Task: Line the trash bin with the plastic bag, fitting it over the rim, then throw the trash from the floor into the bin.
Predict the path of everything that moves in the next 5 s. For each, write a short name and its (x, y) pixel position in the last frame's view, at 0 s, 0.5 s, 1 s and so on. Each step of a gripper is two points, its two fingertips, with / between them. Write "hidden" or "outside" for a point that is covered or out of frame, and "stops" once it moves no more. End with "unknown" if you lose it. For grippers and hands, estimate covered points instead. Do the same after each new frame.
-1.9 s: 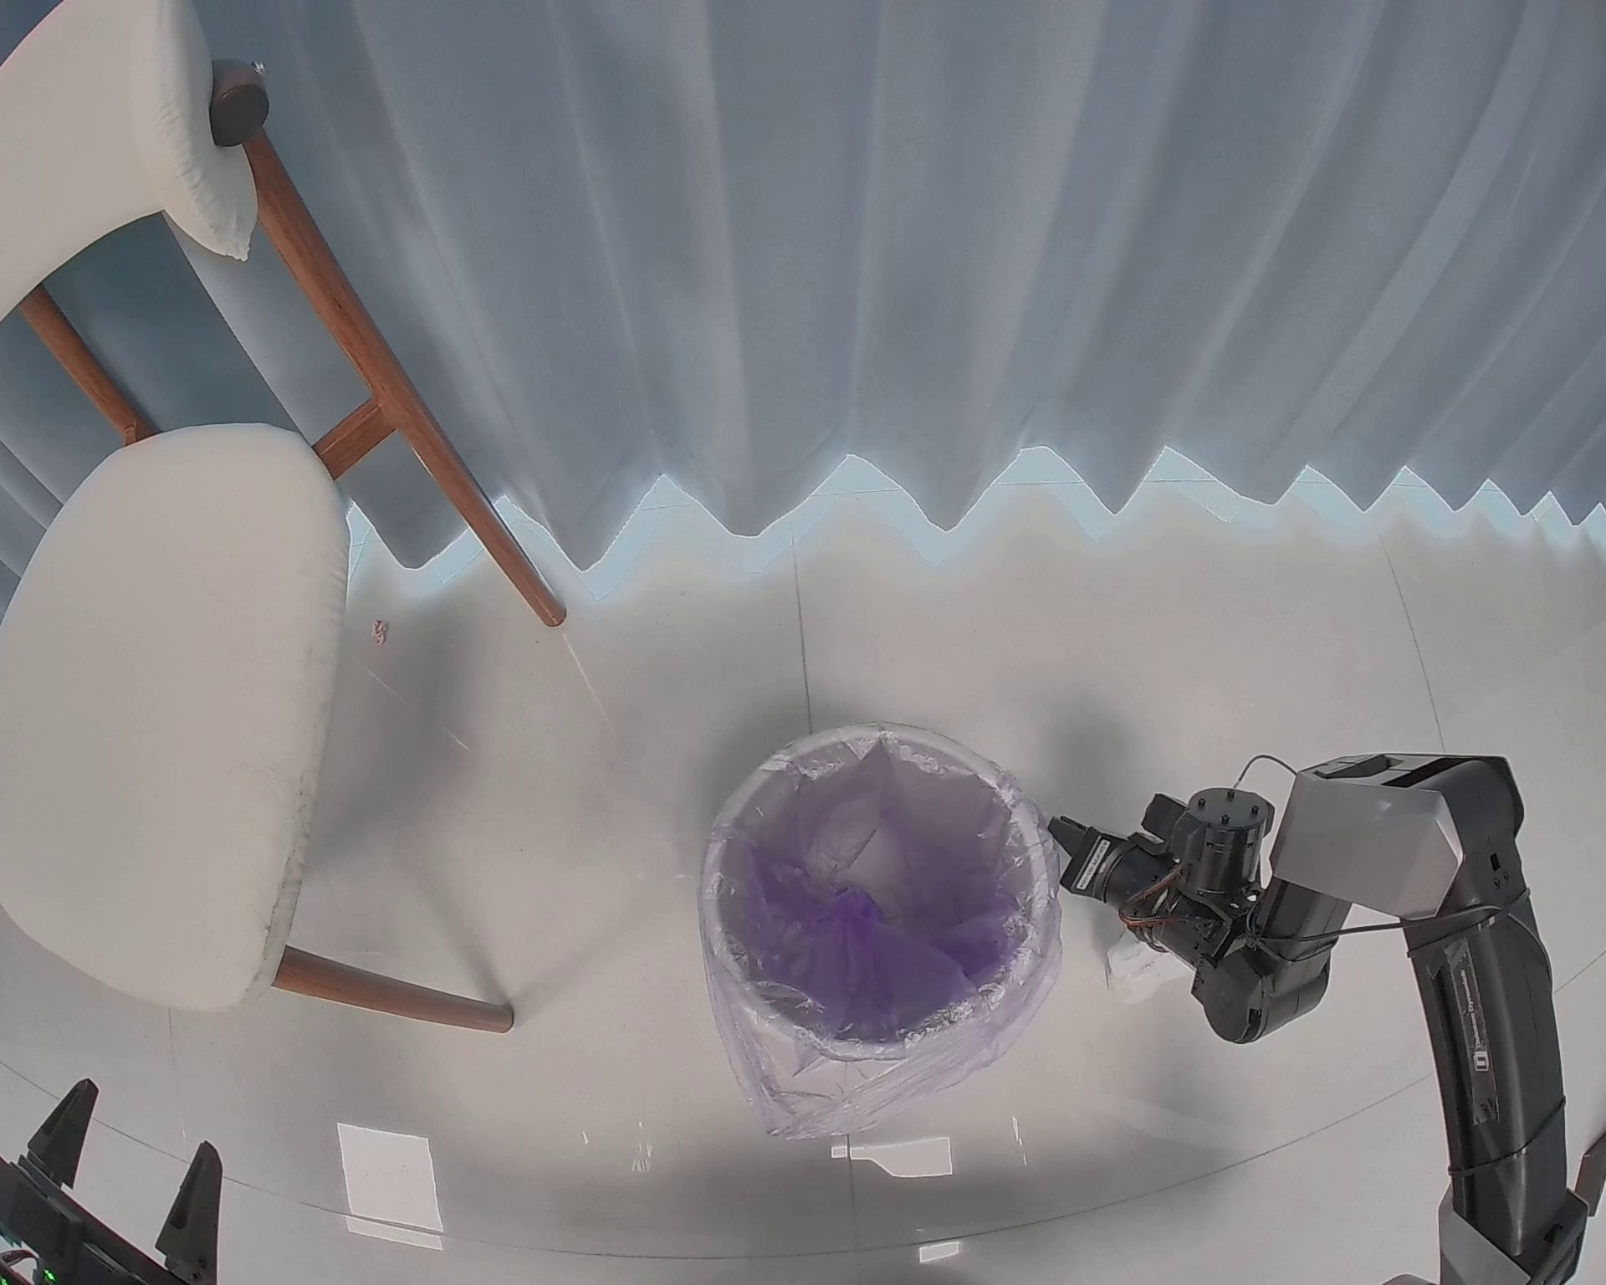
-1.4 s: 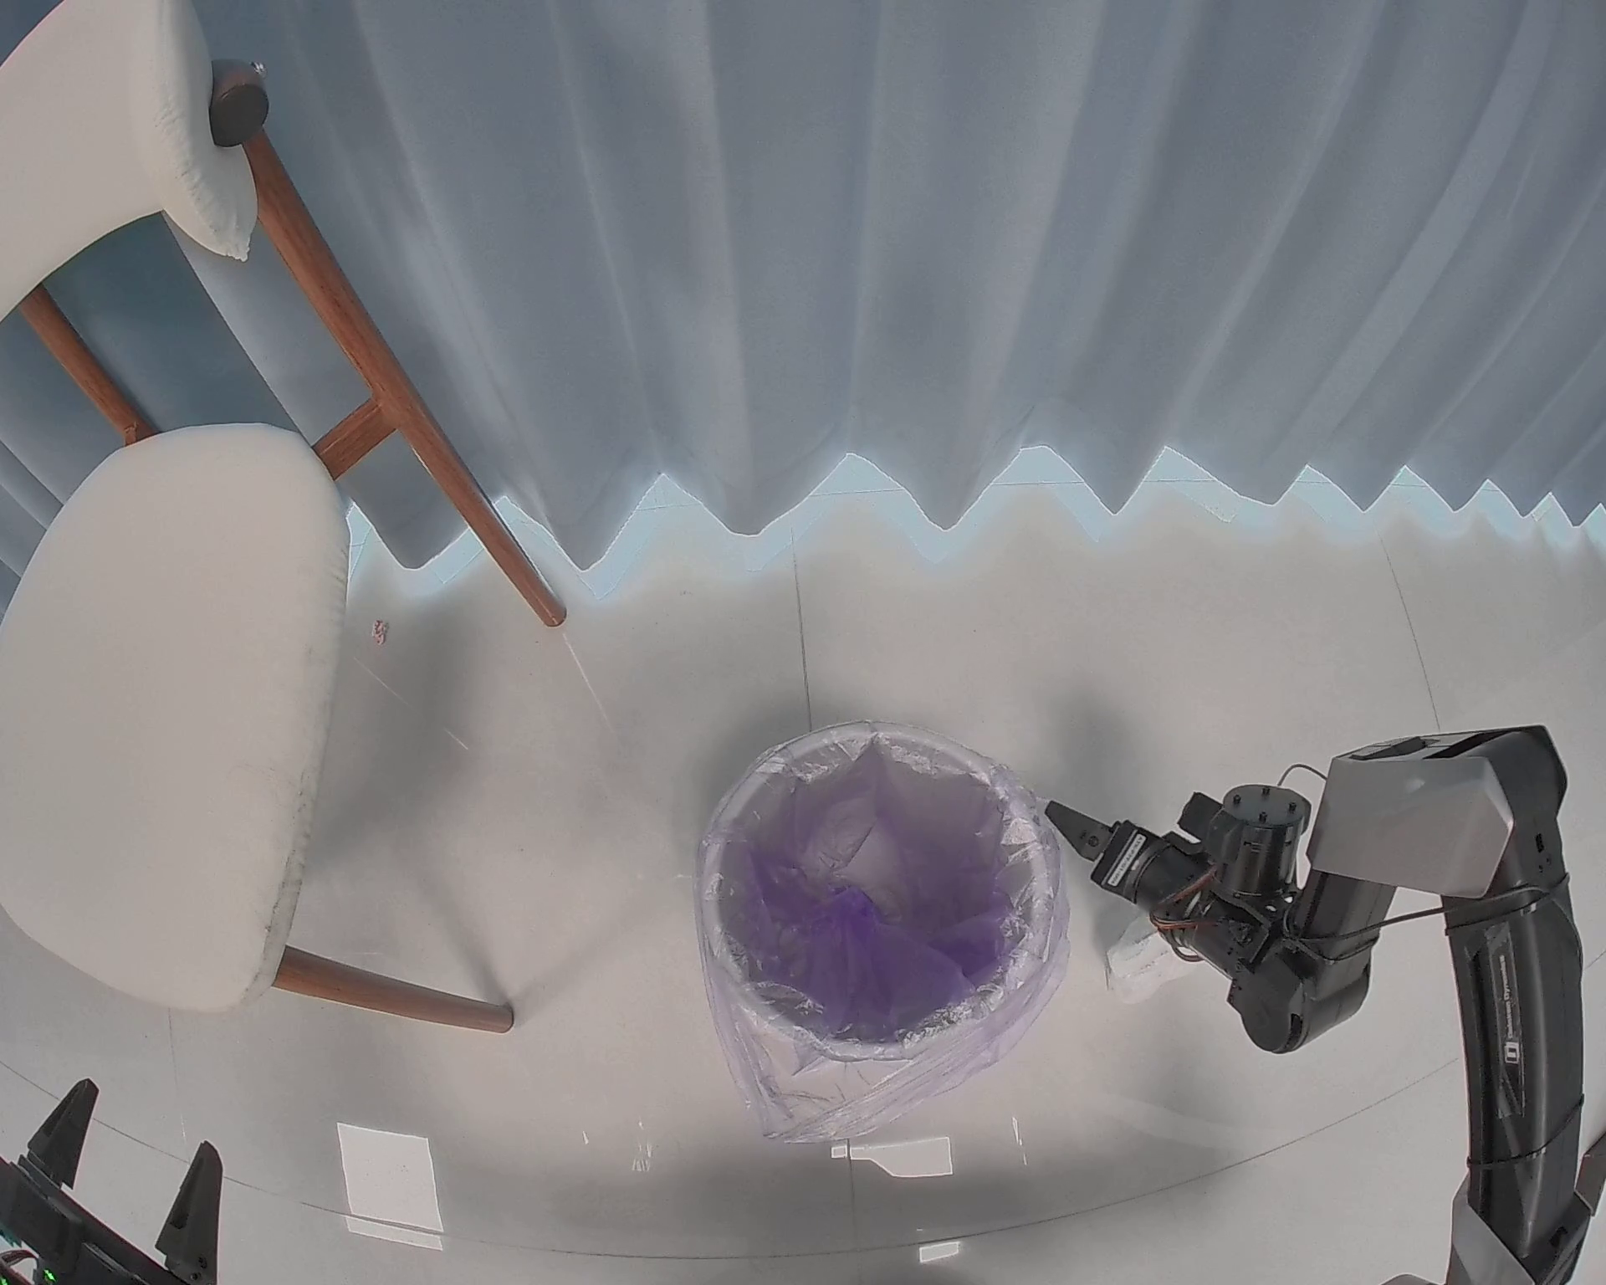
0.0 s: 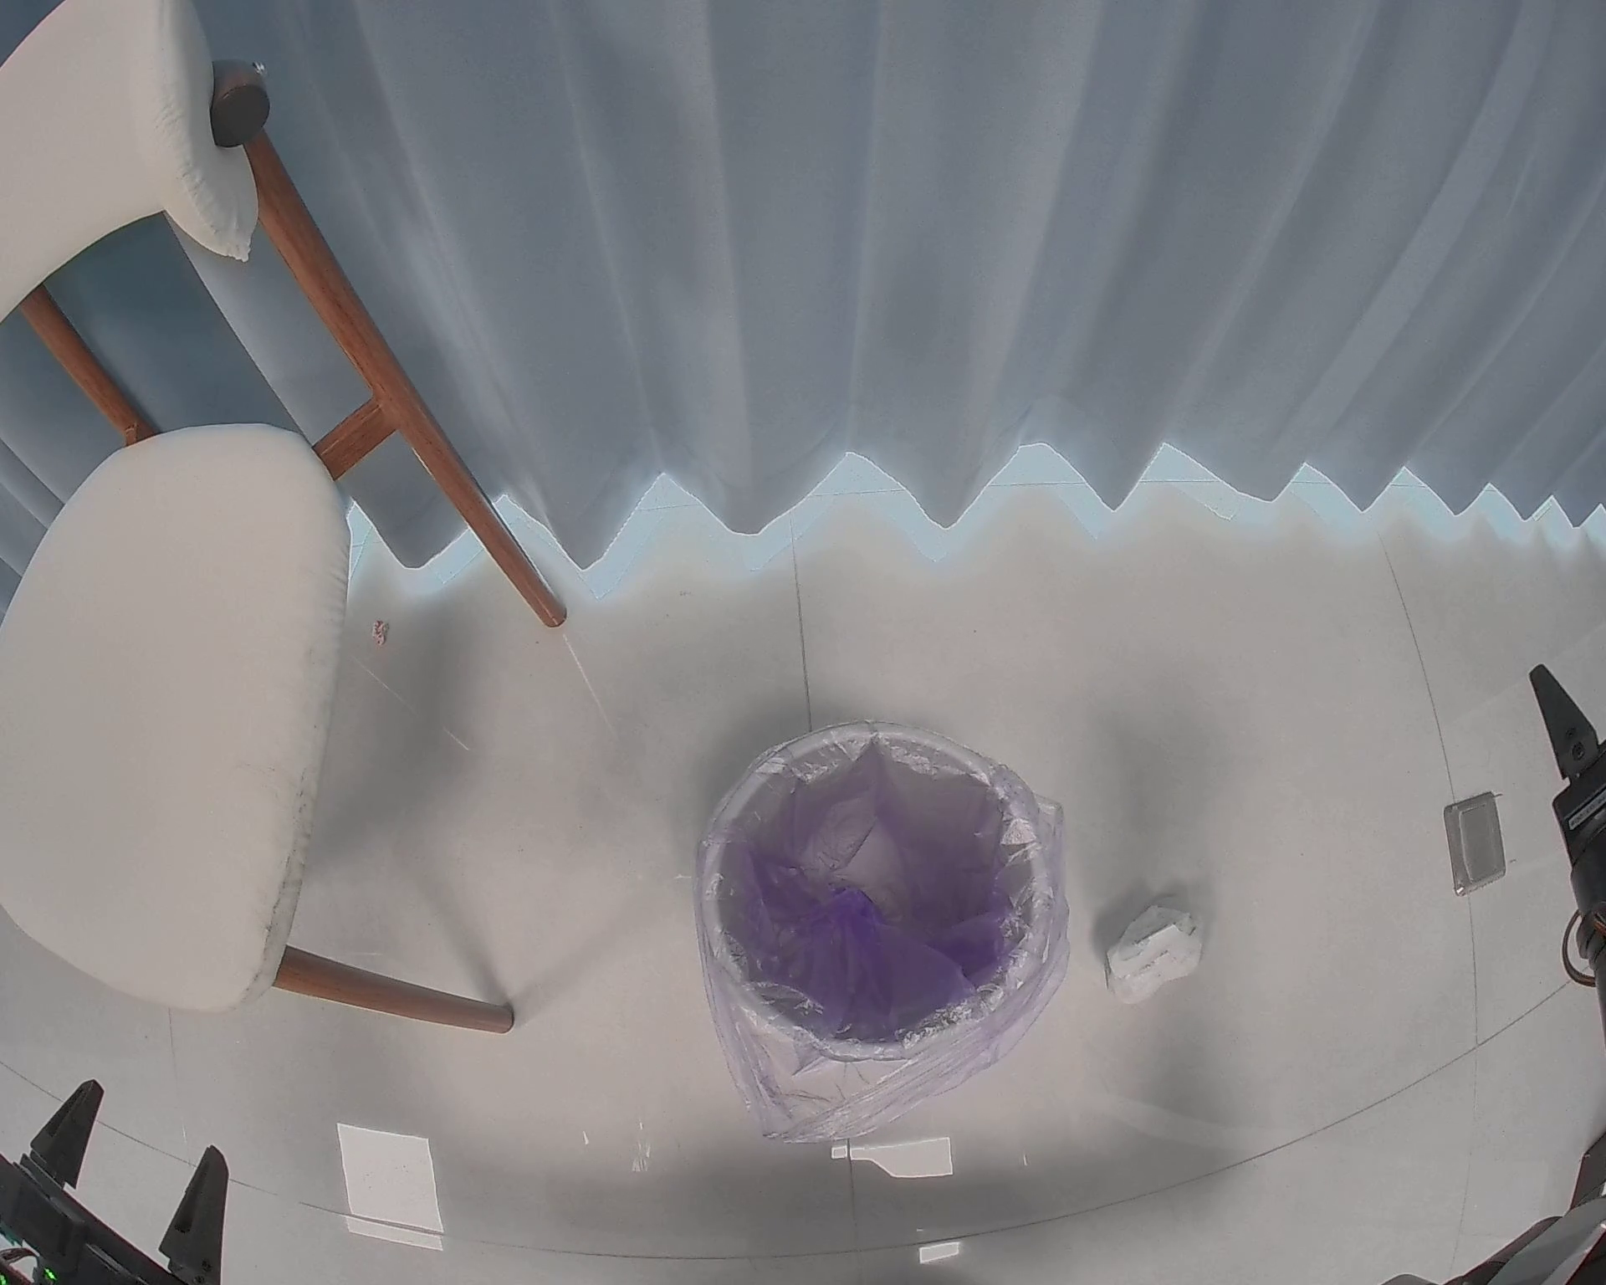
robot's left gripper: (100, 1087)/(217, 1155) (36, 1007)/(123, 1044) (212, 773)/(275, 798) (558, 1012)/(682, 1070) (550, 1076)/(680, 1135) (591, 1005)/(720, 1020) (584, 1004)/(697, 991) (599, 1010)/(709, 997) (617, 972)/(724, 955) (605, 956)/(706, 932) (594, 983)/(697, 962)
robot's right gripper: (1539, 680)/(1570, 767) (1564, 719)/(1592, 804) (1562, 741)/(1589, 822) (1558, 755)/(1584, 832) (1540, 783)/(1573, 851) (1534, 812)/(1570, 876) (1538, 862)/(1573, 914) (1559, 845)/(1588, 896) (1561, 843)/(1590, 895) (1552, 862)/(1583, 911) (1549, 880)/(1584, 923)

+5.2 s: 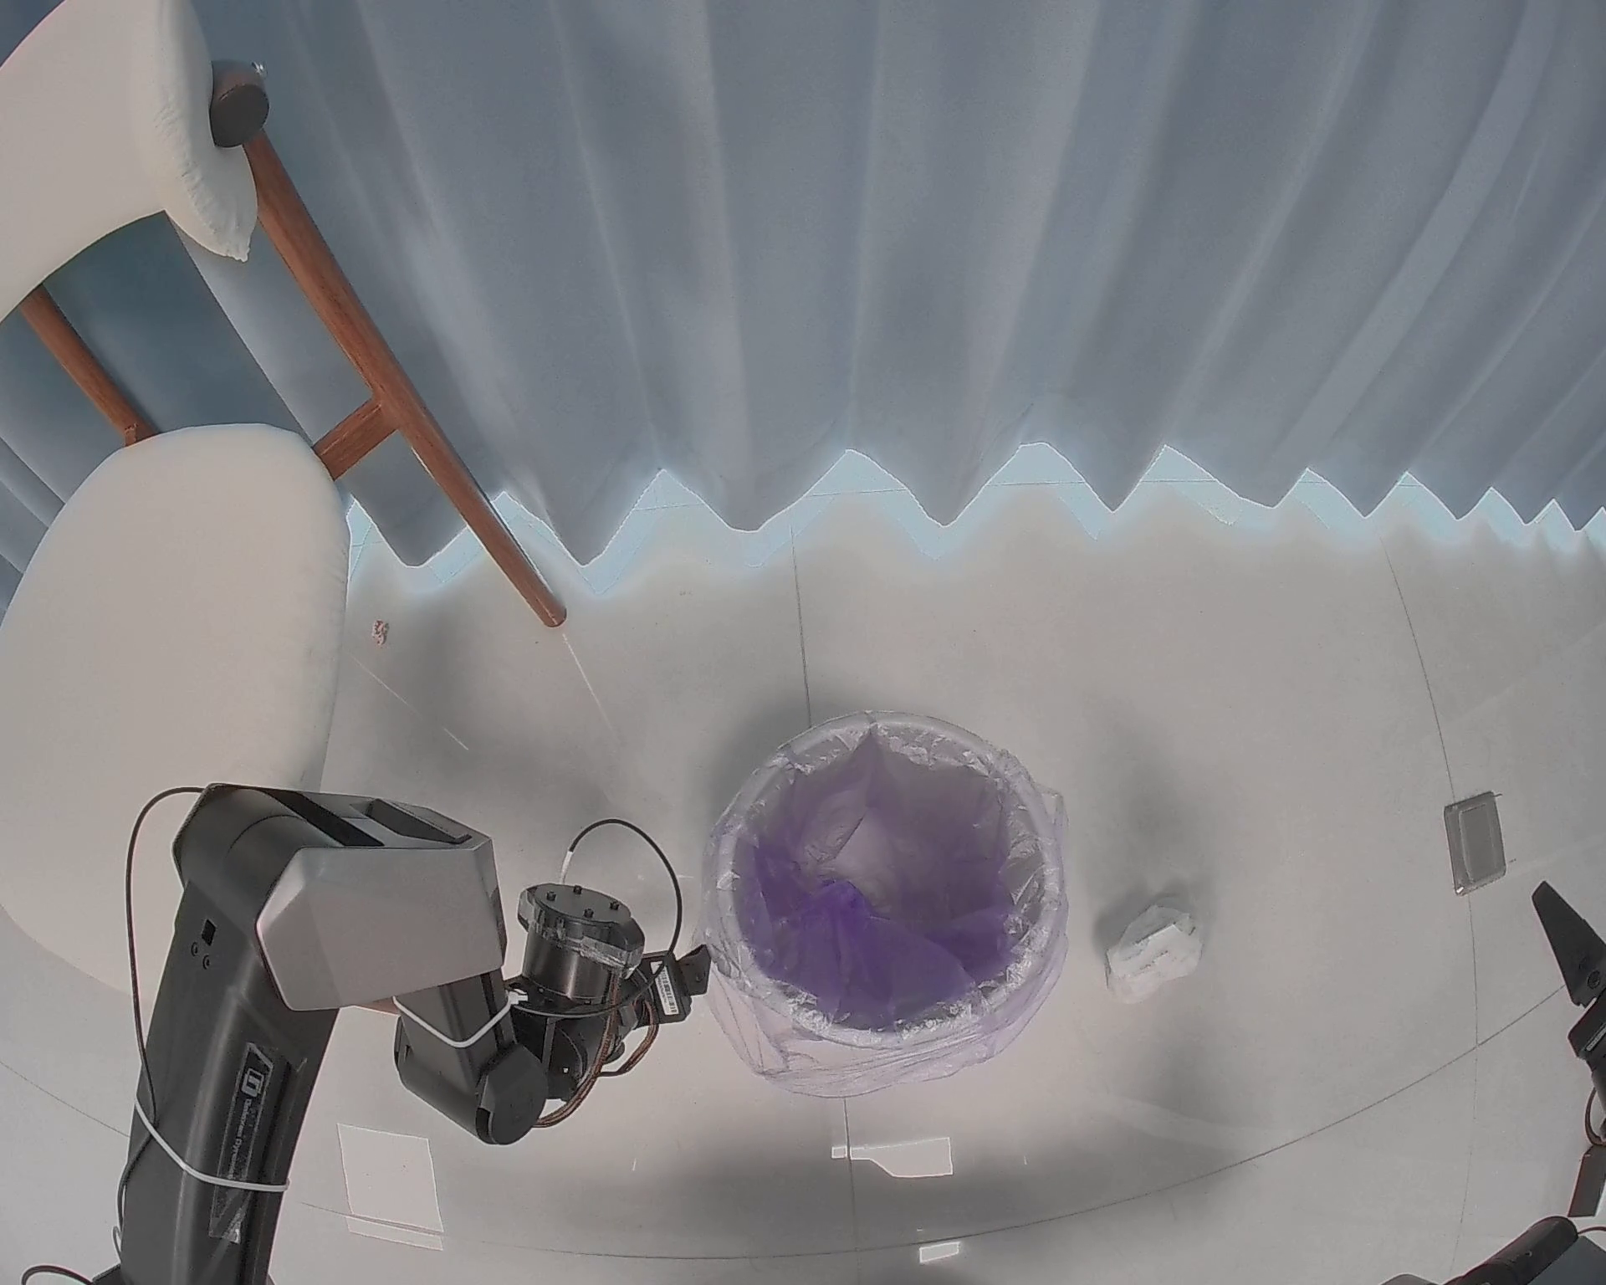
white round trash bin: (886, 878) (886, 878) (886, 819) (886, 760) (886, 725) stops
purple plastic bag: (883, 903) (881, 903) (879, 849) (877, 792) (876, 755) stops
robot's left gripper: (598, 971)/(702, 956) (588, 999)/(699, 990) (543, 965)/(659, 959) (458, 890)/(557, 872) (204, 763)/(267, 702) (17, 775)/(78, 706) outside/(56, 711) outside/(53, 710) outside/(47, 709) outside/(43, 708) (4, 850)/(71, 799)
robot's right gripper: (1542, 897)/(1580, 937) (1547, 905)/(1583, 943) (1531, 813)/(1558, 879) (1317, 790)/(1375, 850) (1125, 819)/(1194, 877) (1021, 867)/(1097, 916) (993, 854)/(1068, 902) (984, 840)/(1056, 889) (987, 870)/(1061, 921) (1028, 884)/(1105, 940) (1036, 822)/(1111, 884)

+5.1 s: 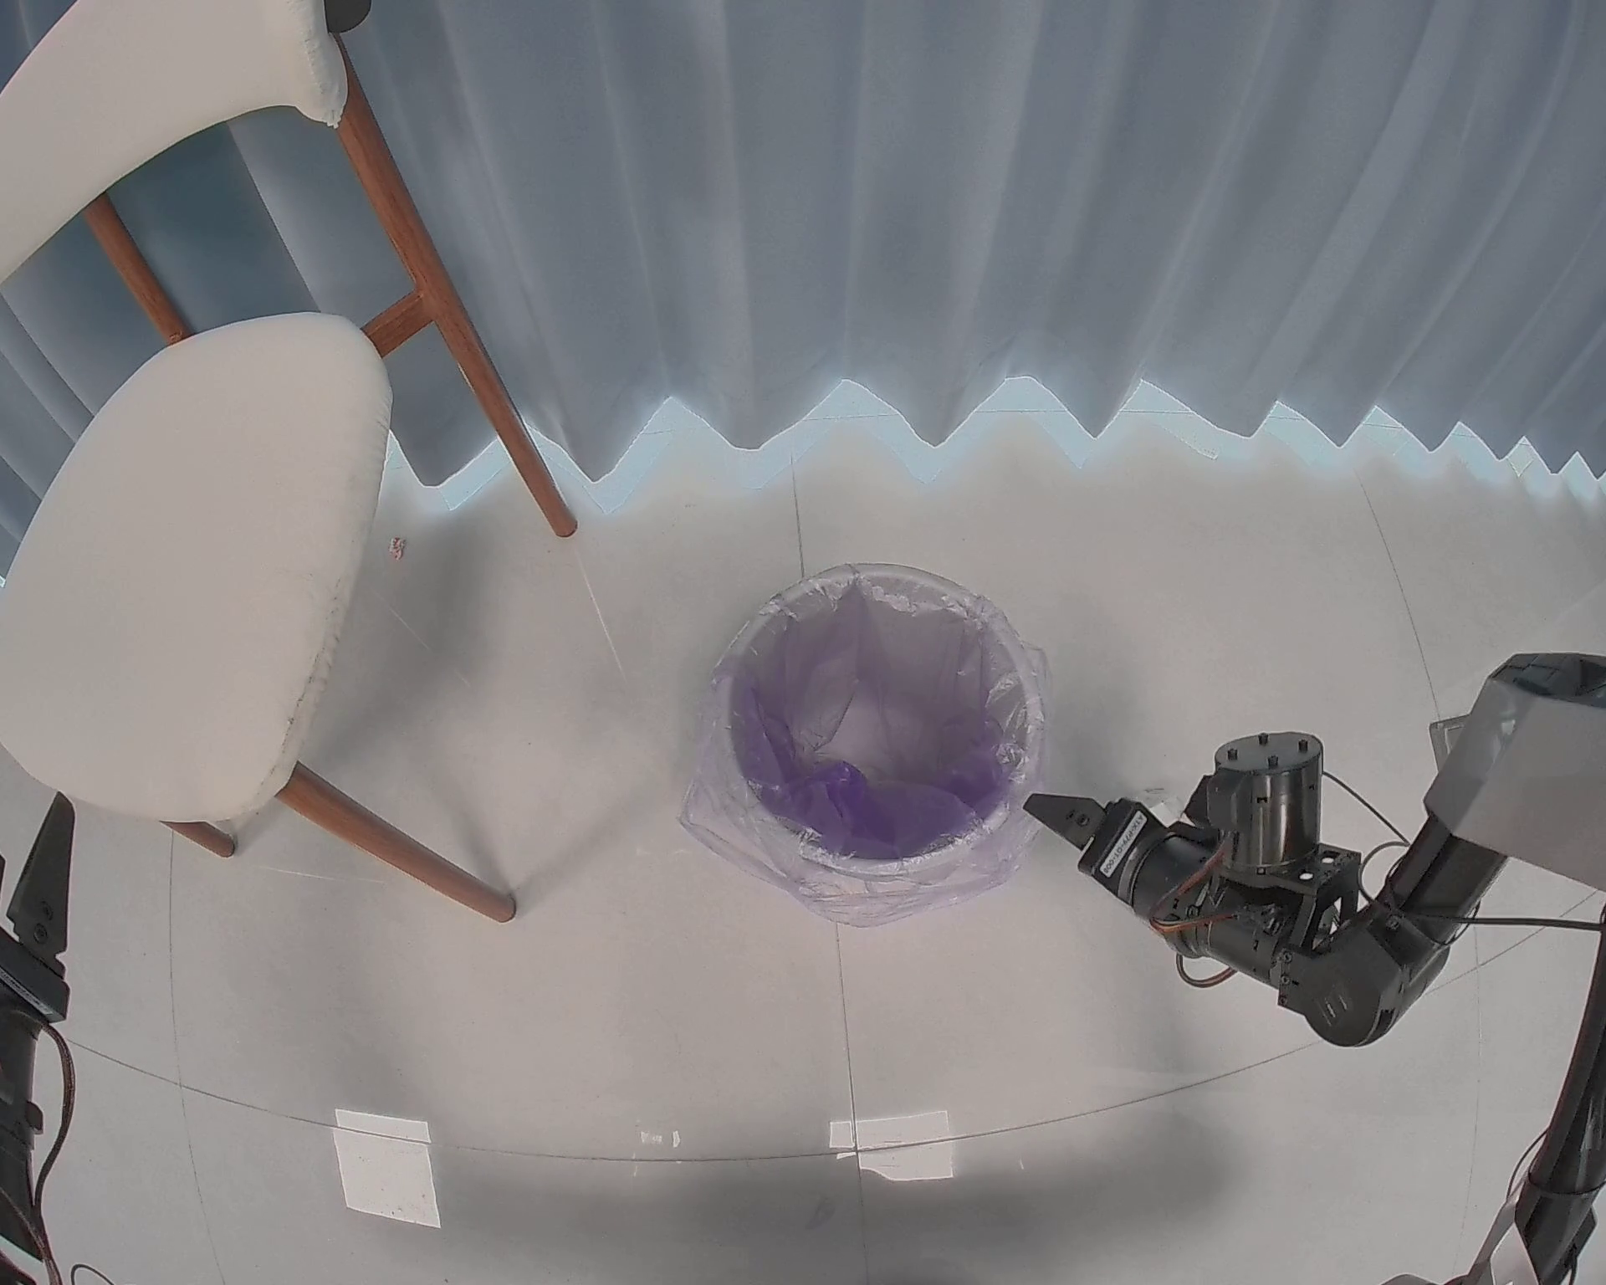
white round trash bin: (878, 720) (878, 720) (878, 720) (878, 720) (878, 720) (858, 781) (868, 898) (897, 985) (911, 1045) (868, 1008) (858, 1004)
purple plastic bag: (871, 745) (871, 745) (871, 745) (871, 745) (871, 745) (856, 803) (868, 898) (897, 978) (910, 1032) (866, 994) (854, 994)
robot's left gripper: outside/(65, 806) outside/(57, 867) (41, 1040)/(135, 1054) (49, 1070)/(154, 1109) (46, 1068)/(150, 1107) (47, 1069)/(150, 1108) (49, 1071)/(154, 1110) (60, 1064)/(146, 1109) (130, 936)/(187, 1016) (412, 1040)/(475, 1090) (472, 1018)/(548, 1041)
robot's right gripper: (1035, 810)/(1112, 873) (1006, 710)/(1092, 782) (999, 725)/(1092, 788) (982, 745)/(1082, 794) (943, 774)/(1040, 816) (989, 802)/(1002, 807) (1014, 851)/(1030, 849) (1042, 915)/(1054, 902) (1040, 897)/(1052, 886) (1008, 871)/(1019, 864) (997, 869)/(1008, 862)

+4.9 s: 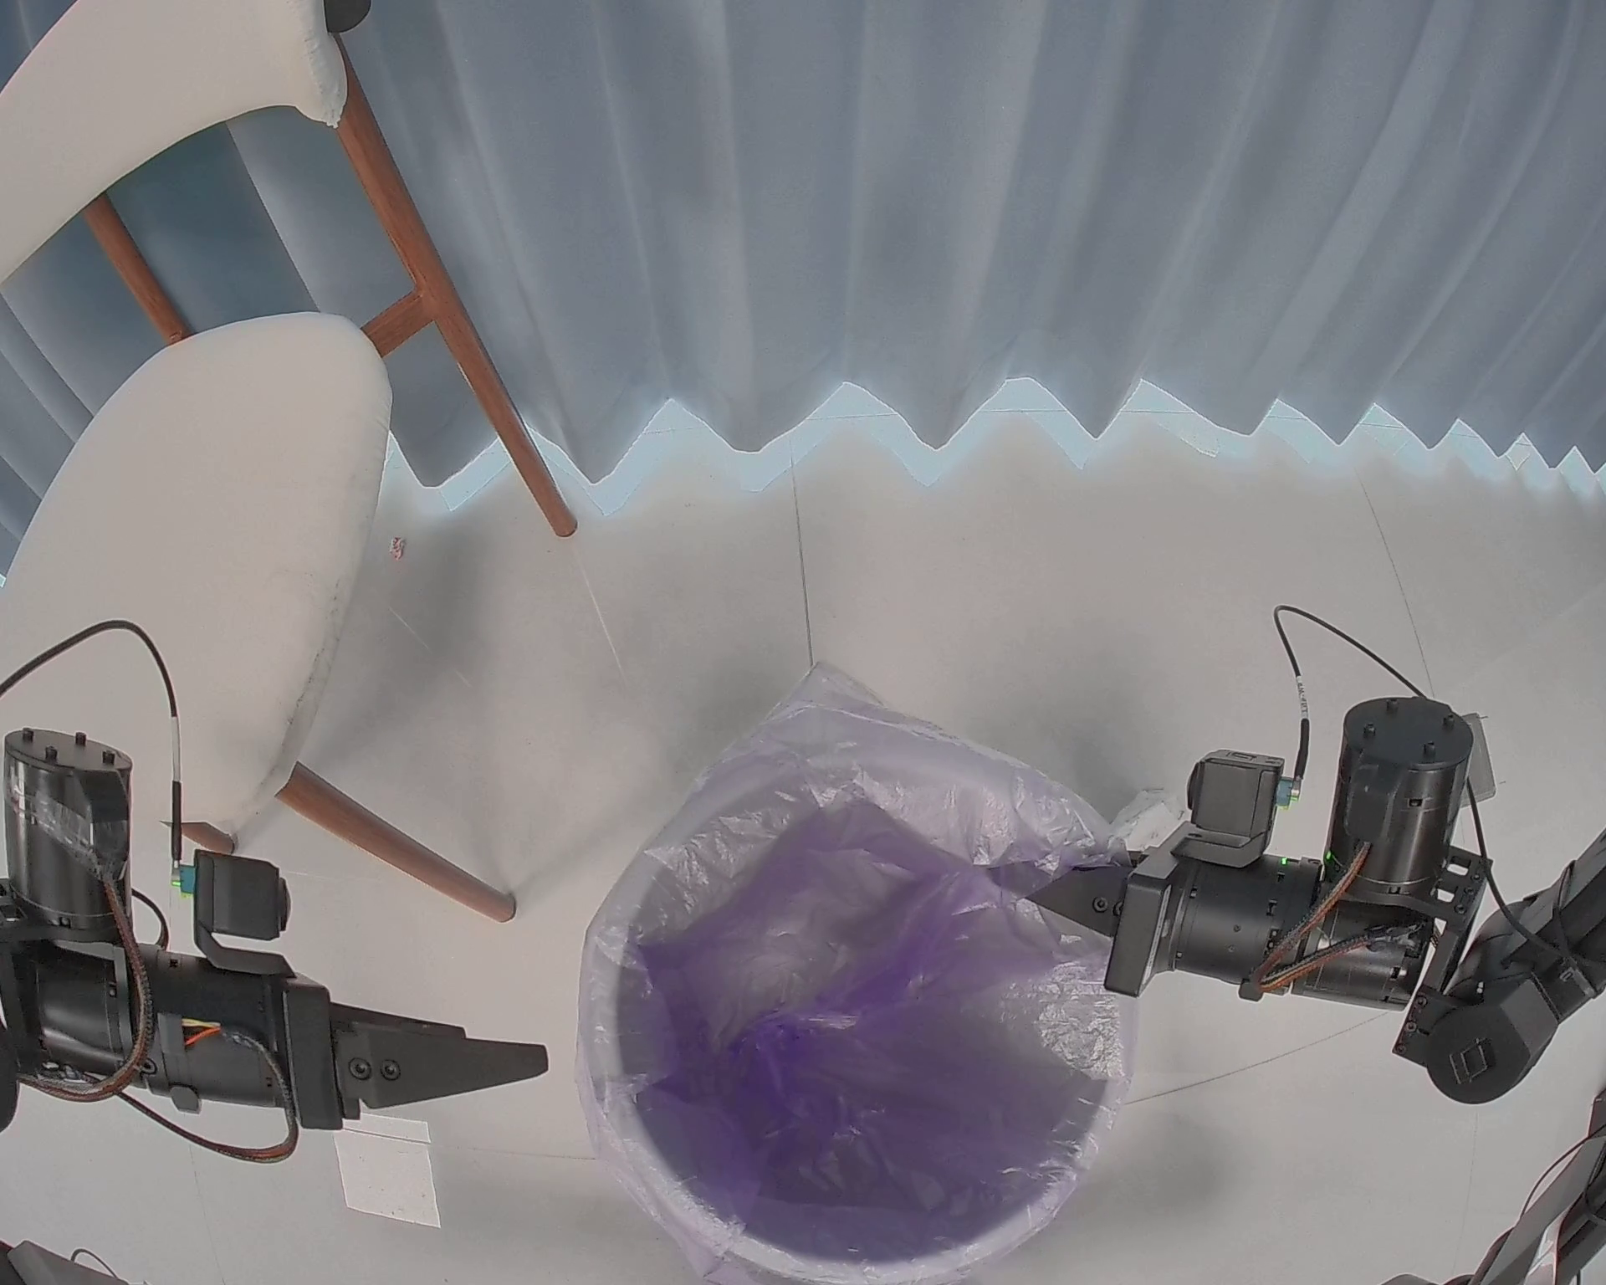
white round trash bin: (858, 1006) (856, 997) (855, 1001) (851, 997) (833, 988) (826, 972) (856, 899) (865, 811) (852, 751) (841, 742) (833, 753)
purple plastic bag: (856, 996) (851, 987) (852, 991) (849, 987) (832, 974) (826, 961) (857, 897) (869, 819) (857, 766) stops
robot's left gripper: (464, 1034)/(539, 1062) (496, 1012)/(576, 1025) (512, 1007)/(594, 1017) (517, 1009)/(604, 1016) (499, 992)/(593, 988) (479, 981)/(575, 967) (427, 955)/(517, 943) (227, 894)/(287, 883) (124, 1037)/(183, 1136) (56, 1036)/(137, 1109) (68, 1045)/(165, 1127)
robot's right gripper: (998, 871)/(1009, 864) (995, 860)/(1006, 854) (995, 862)/(1006, 855) (992, 854)/(1003, 849) (975, 826)/(986, 823) (981, 815)/(990, 814) (1025, 783)/(1037, 785) (1027, 735)/(1039, 742) (990, 710)/(1001, 718) (972, 733)/(984, 739) (936, 744)/(1022, 783)

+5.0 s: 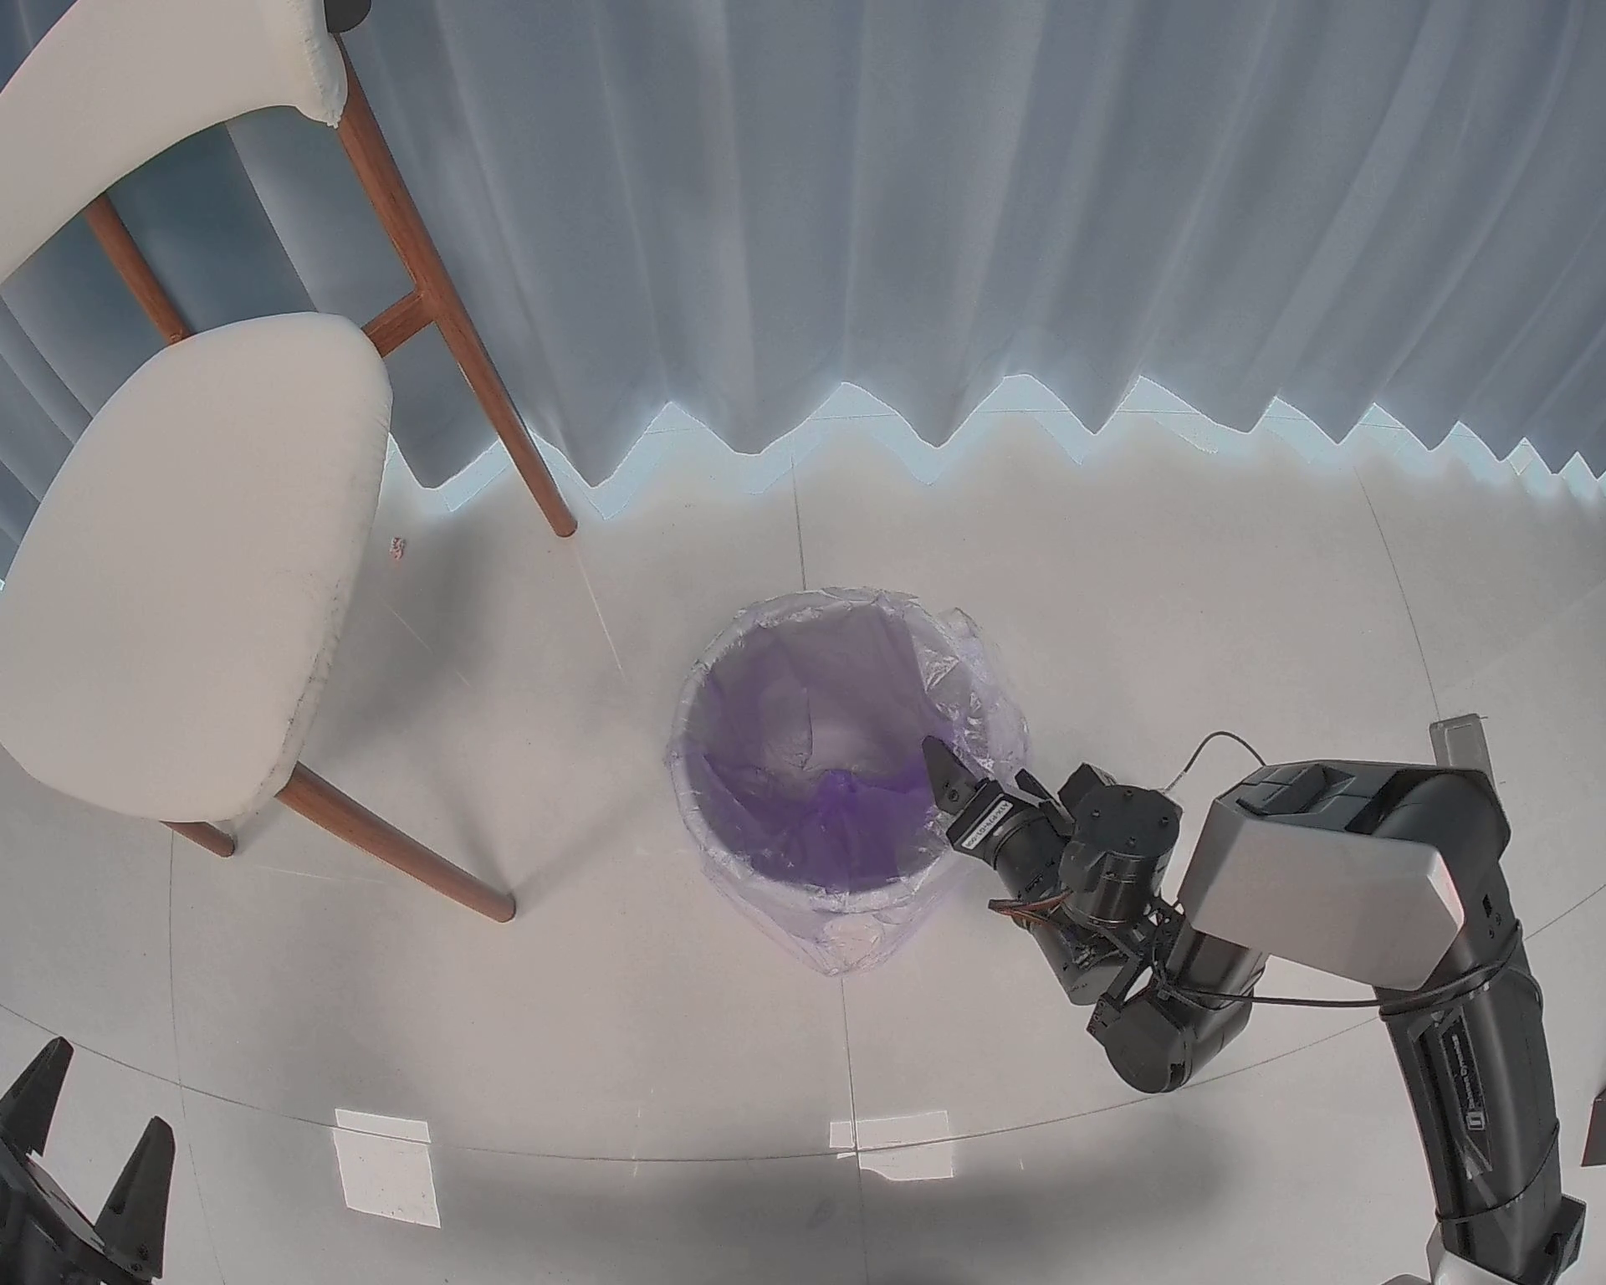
robot's left gripper: (68, 1045)/(165, 1127) (67, 1042)/(163, 1125) (79, 1051)/(178, 1134) (84, 1056)/(184, 1137) (92, 1063)/(195, 1142) (100, 1072)/(204, 1145) (103, 1077)/(205, 1143) (63, 1074)/(153, 1097) stops
robot's right gripper: (936, 744)/(1022, 783) (979, 752)/(1055, 806) (997, 727)/(1047, 805) (1043, 745)/(1068, 839) (1090, 680)/(1066, 802) (1174, 636)/(1122, 762) (1126, 661)/(1150, 752) (1107, 649)/(1123, 674) (1044, 688)/(1047, 692) (1025, 725)/(1027, 728) (1011, 778)/(1013, 781)

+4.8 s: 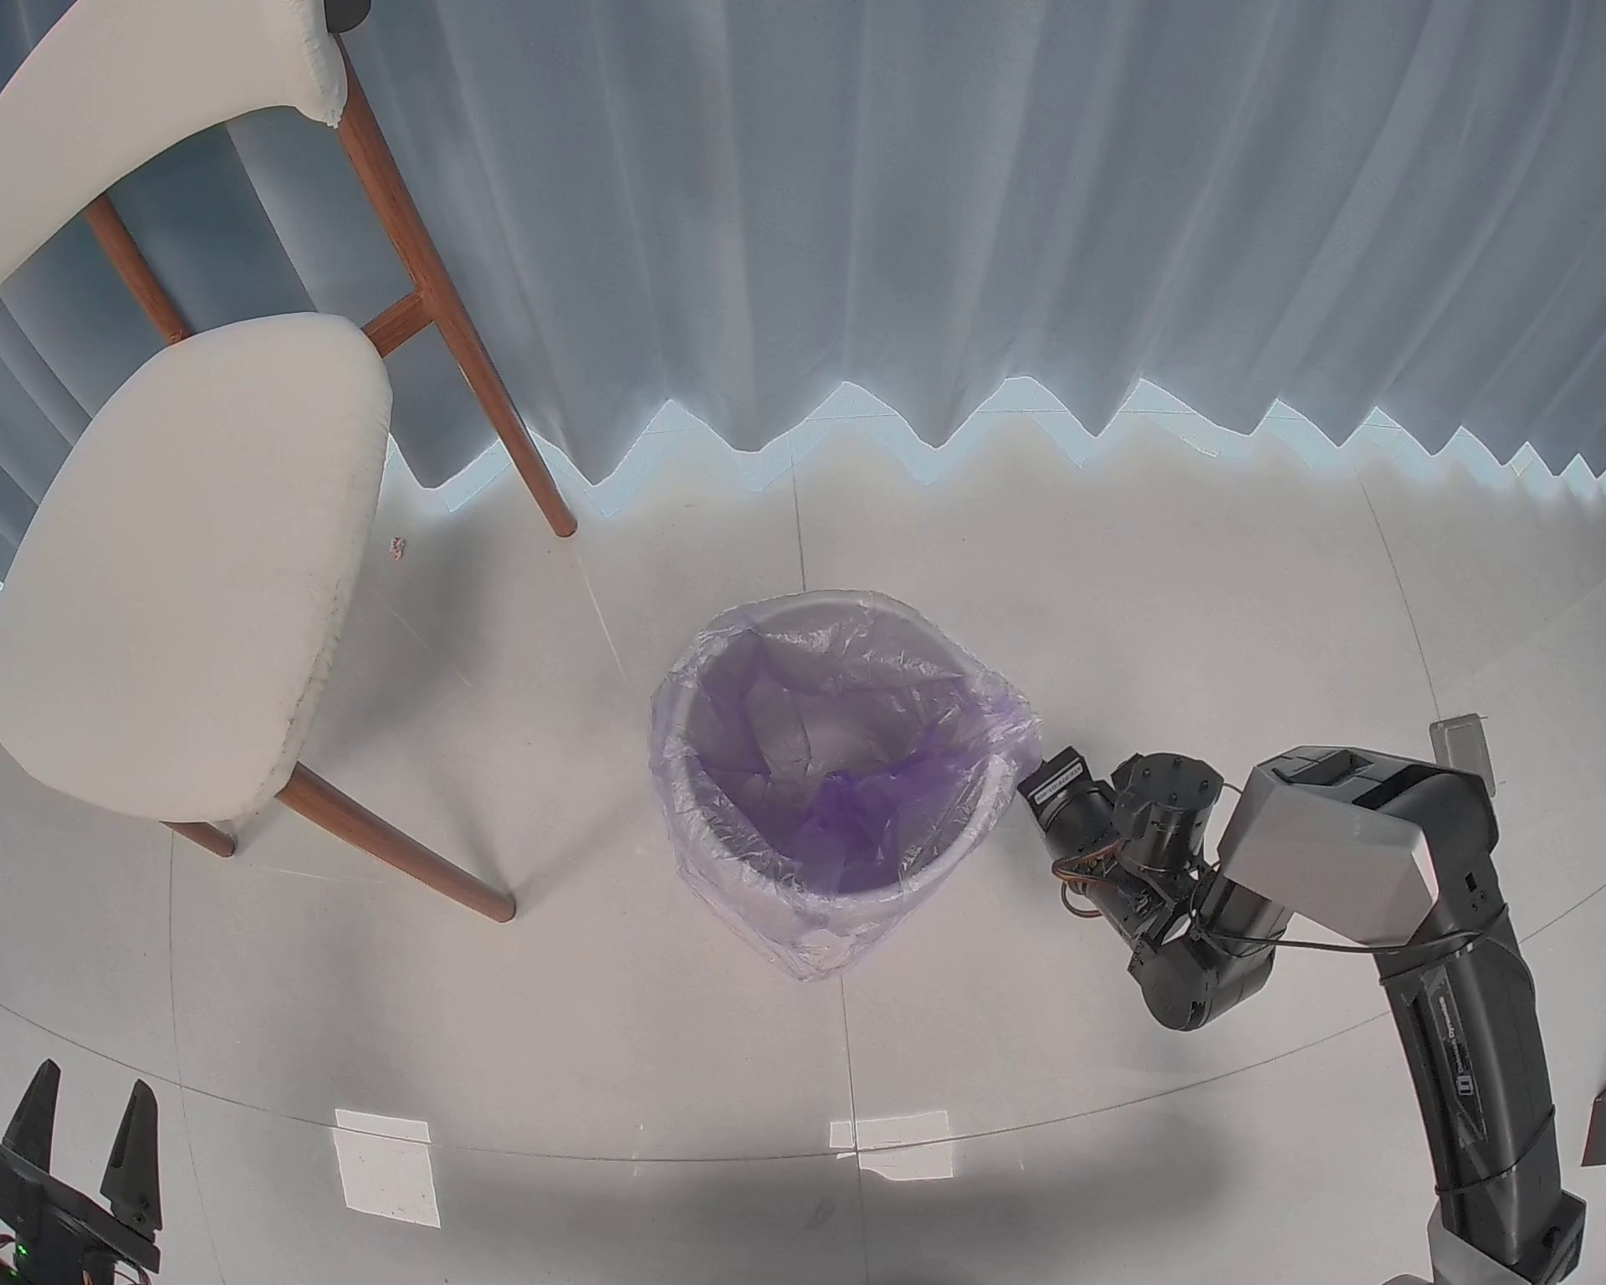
robot's left gripper: (55, 1066)/(147, 1090) (56, 1066)/(147, 1090) (57, 1067)/(148, 1091) (57, 1066)/(147, 1090) (57, 1066)/(148, 1091) (57, 1066)/(144, 1088) (65, 1066)/(158, 1098) (87, 1067)/(208, 1144) (53, 1065)/(162, 1105) (39, 1066)/(141, 1092) (15, 1071)/(111, 1079)
robot's right gripper: (1014, 753)/(1016, 757) (1055, 767)/(1057, 771) (1035, 723)/(1037, 728) (998, 742)/(1000, 746) (1006, 736)/(1008, 740) (1079, 716)/(1081, 721) (1212, 694)/(1214, 700) (1334, 790)/(1336, 794) (1342, 817)/(1345, 820) (1233, 823)/(1282, 845) (1171, 844)/(1248, 870)

